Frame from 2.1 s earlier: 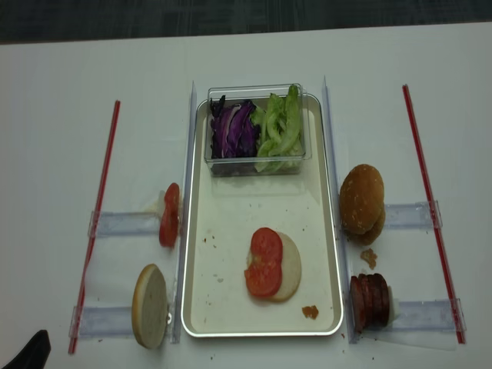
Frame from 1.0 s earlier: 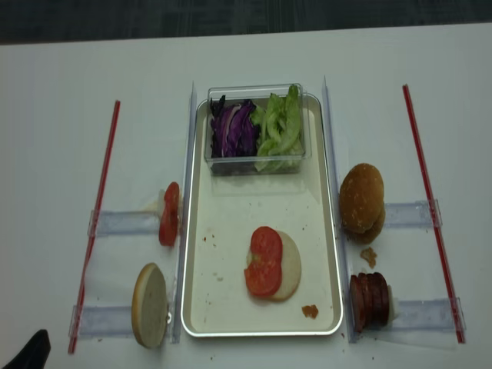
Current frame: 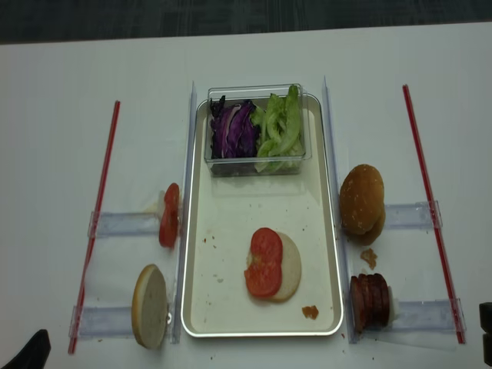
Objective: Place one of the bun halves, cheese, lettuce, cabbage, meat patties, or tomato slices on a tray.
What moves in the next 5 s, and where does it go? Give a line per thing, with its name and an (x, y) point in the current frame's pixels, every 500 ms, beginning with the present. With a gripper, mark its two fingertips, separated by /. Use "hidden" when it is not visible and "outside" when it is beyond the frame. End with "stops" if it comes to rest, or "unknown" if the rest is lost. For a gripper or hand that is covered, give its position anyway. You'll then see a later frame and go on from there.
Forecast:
right gripper: outside outside (466, 293)/(490, 294) (450, 294)/(475, 295) (425, 297)/(451, 297) (404, 300)/(429, 298) (382, 293)/(405, 291) (364, 296)/(385, 296) (359, 300)/(377, 300) (357, 304)/(374, 304) (356, 306)/(373, 306)

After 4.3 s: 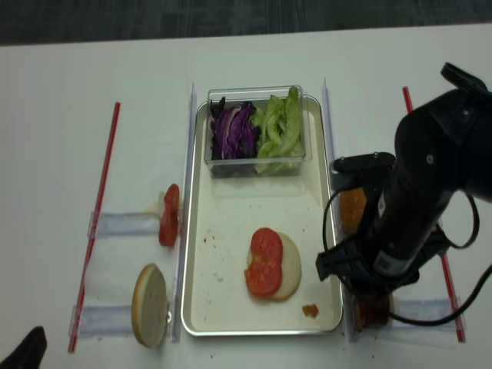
round meat slice: (364, 301) (364, 301) (364, 301) (364, 301) (364, 302) (364, 303) (362, 297) (361, 295) (354, 294) (341, 288) (316, 269)
right gripper: (357, 303)/(374, 303) (356, 305)/(373, 305) (356, 307)/(372, 307) (356, 309)/(371, 309) (358, 309)/(370, 309) (360, 310)/(368, 310) (359, 301)/(367, 301) (358, 297)/(366, 297) (352, 294)/(359, 295) (340, 287)/(347, 288) (316, 266)/(322, 270)

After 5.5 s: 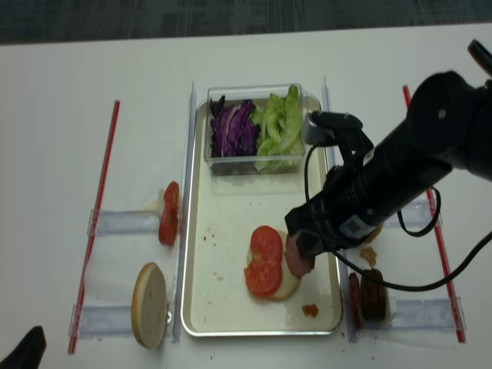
round meat slice: (299, 254) (270, 258) (271, 249) (269, 254) (267, 259) (267, 258) (268, 255) (267, 259) (267, 263) stops
right gripper: (299, 249)/(304, 256) (270, 254)/(274, 263) (273, 246)/(276, 255) (272, 250)/(274, 259) (270, 255)/(273, 263) (270, 254)/(273, 263) (271, 251)/(274, 261) (269, 253)/(272, 263) (266, 253)/(275, 266) (265, 251)/(280, 266) (265, 248)/(284, 265)

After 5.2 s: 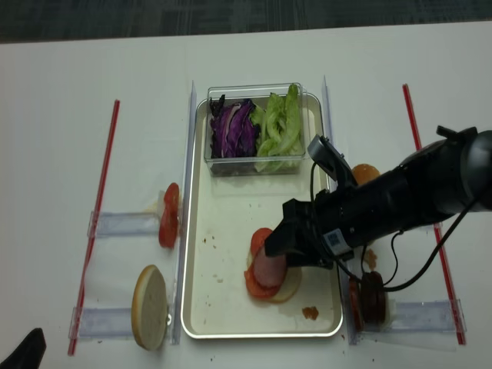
right gripper: (265, 247)/(286, 264) (269, 248)/(291, 263) (273, 249)/(297, 261) (277, 251)/(302, 259) (302, 234)/(330, 233) (326, 208)/(356, 203) (358, 185)/(389, 179) (404, 169)/(437, 166) (443, 163)/(478, 163) (448, 209)/(483, 209) (452, 255)/(488, 256)

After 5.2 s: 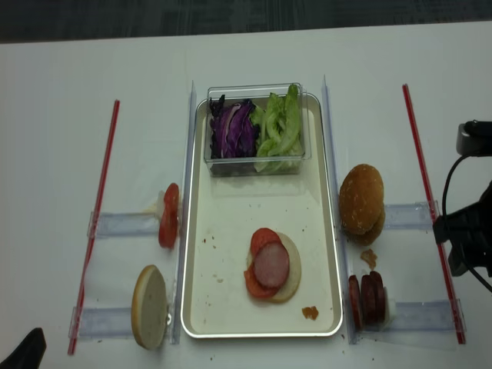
right gripper: (454, 273)/(490, 274) (460, 293)/(490, 294) outside outside outside outside outside outside outside outside outside

